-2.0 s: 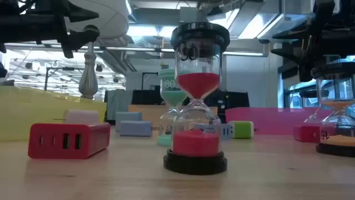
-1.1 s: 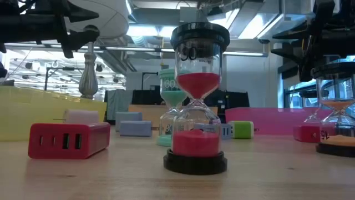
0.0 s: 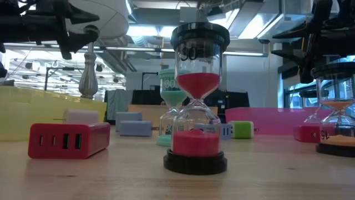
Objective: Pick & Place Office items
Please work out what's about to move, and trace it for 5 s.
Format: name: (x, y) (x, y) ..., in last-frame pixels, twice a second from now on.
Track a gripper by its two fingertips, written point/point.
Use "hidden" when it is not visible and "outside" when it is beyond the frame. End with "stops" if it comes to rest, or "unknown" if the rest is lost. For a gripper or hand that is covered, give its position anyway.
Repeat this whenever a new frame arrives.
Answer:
robot's right gripper: (273, 37)/(272, 51) (273, 41)/(273, 54) (276, 19)/(277, 31) (270, 21)/(275, 29) (253, 36)/(261, 41) (244, 68)/(255, 73) (262, 86)/(278, 89) (272, 79)/(296, 81) (284, 82)/(326, 79) (290, 96)/(334, 88) (286, 106)/(330, 102)

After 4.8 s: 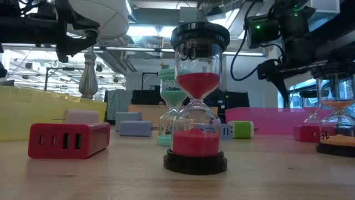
small hourglass with black caps: (313, 115) (306, 115) (296, 114) (293, 87) (288, 69) (283, 94) (281, 106) (281, 113) (280, 116) stops
robot's right gripper: (288, 104)/(332, 99) (285, 106)/(323, 103) (282, 105)/(304, 105) (274, 87)/(294, 89) (282, 66)/(299, 65) (273, 86)/(289, 86) (273, 99)/(287, 97) (278, 103)/(293, 101) (273, 106)/(288, 106) (267, 103)/(291, 103) (264, 82)/(292, 85)

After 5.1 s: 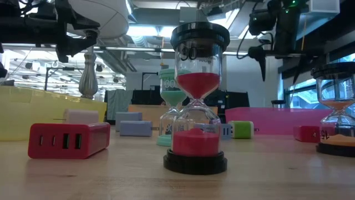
red USB charger: (311, 134) (311, 134) (311, 134) (311, 134) (311, 134) (311, 134) (314, 134) (320, 134) (294, 121) (250, 90) (218, 91)
robot's right gripper: (263, 81)/(293, 83) (262, 75)/(291, 80) (268, 78)/(305, 79) (270, 93)/(315, 92) (279, 84)/(329, 82) (283, 129)/(340, 136) (288, 136)/(345, 145) (299, 139)/(339, 145) (276, 119)/(303, 124) (235, 80)/(251, 84) (203, 90)/(217, 93)

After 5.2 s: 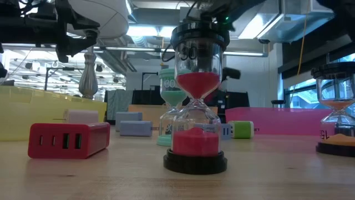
red USB charger: (209, 96) (199, 112) hidden hidden hidden hidden hidden hidden hidden hidden hidden
robot's right gripper: (194, 95)/(208, 97) (185, 111)/(199, 113) (185, 110)/(199, 111) (184, 102)/(205, 102) (204, 95)/(229, 93) (237, 94)/(266, 100) (243, 86)/(255, 93) (248, 108)/(237, 103) (249, 136)/(239, 128) (237, 136)/(227, 129) (232, 136)/(230, 132)

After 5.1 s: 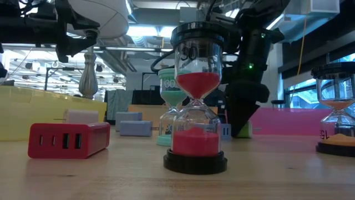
green and white charger: (240, 129) (241, 124) (208, 85) (195, 93) hidden hidden hidden hidden hidden hidden hidden
robot's right gripper: (231, 135)/(231, 132) (232, 129)/(233, 128) (203, 80)/(207, 80) (188, 89)/(193, 90) (185, 117)/(191, 117) (185, 117)/(194, 117) (191, 91)/(208, 95) (212, 88)/(234, 95) (209, 91)/(232, 100) (194, 120)/(221, 127) (198, 136)/(225, 140)

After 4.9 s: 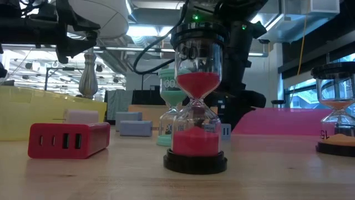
pale blue USB charger: (218, 132) (223, 131) (218, 129) (215, 128) (215, 128) (215, 128) (215, 128) (215, 128) (215, 122) (213, 96) (201, 90)
robot's right gripper: (198, 137)/(225, 140) (206, 137)/(223, 139) (205, 97)/(223, 101) (214, 92)/(217, 93) (208, 91)/(230, 98) (198, 111)/(225, 120) (195, 127)/(226, 136) (204, 130)/(225, 135) (208, 126)/(227, 130) (209, 90)/(225, 96) (193, 85)/(206, 91)

